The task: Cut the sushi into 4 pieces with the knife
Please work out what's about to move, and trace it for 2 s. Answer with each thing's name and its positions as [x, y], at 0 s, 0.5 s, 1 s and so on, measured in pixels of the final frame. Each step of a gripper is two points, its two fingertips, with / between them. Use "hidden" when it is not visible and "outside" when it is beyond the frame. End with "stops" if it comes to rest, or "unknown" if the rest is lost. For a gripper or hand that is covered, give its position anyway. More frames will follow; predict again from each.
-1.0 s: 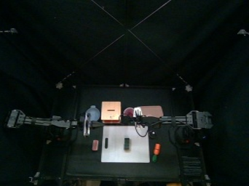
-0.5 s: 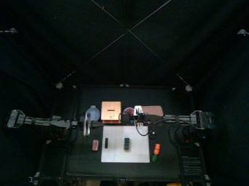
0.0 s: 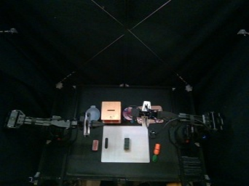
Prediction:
red plastic knife: [130, 113] [132, 116] [131, 123] [131, 127] [131, 128]
left gripper: [104, 124]/[104, 125] [104, 121]/[104, 123] [106, 121]/[106, 124] [114, 121]/[114, 129] [118, 123]/[118, 131]
right gripper: [134, 113]/[134, 115] [140, 116]/[139, 117] [139, 123]/[139, 125] [138, 126]/[138, 128] [137, 127]/[137, 128]

